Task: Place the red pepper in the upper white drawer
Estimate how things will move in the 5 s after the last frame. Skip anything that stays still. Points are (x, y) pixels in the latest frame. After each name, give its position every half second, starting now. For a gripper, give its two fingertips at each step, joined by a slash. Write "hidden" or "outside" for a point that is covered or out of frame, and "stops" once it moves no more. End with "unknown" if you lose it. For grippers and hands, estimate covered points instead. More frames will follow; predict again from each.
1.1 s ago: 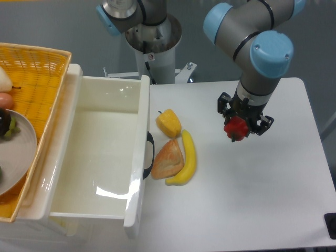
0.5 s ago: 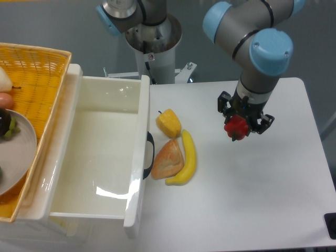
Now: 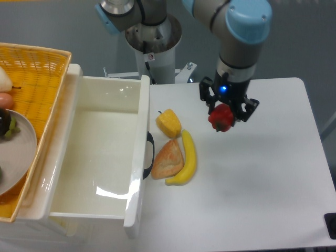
red bell pepper: (222, 117) (183, 115) (145, 113) (123, 117) (115, 128) (110, 136) (111, 142) (110, 143) (109, 149) (113, 150) (115, 149)
gripper: (221, 120)/(219, 118) (196, 112)/(194, 111) (145, 112)/(143, 111) (114, 114)/(112, 113) (110, 129)/(108, 127) (111, 138)/(110, 136) (113, 144)/(111, 142) (114, 147)/(109, 140) (116, 152)/(104, 133) (118, 156)/(101, 130) (127, 150)/(107, 125)

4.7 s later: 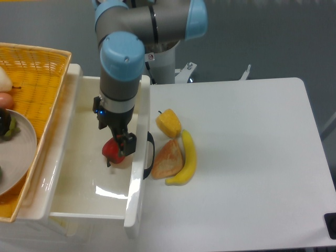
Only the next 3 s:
gripper: (119, 154)/(101, 129) (130, 147)/(109, 123) (134, 141)/(108, 119) (145, 135)/(114, 114) (184, 127)/(151, 111) (234, 113)/(204, 97) (255, 135)/(229, 118)

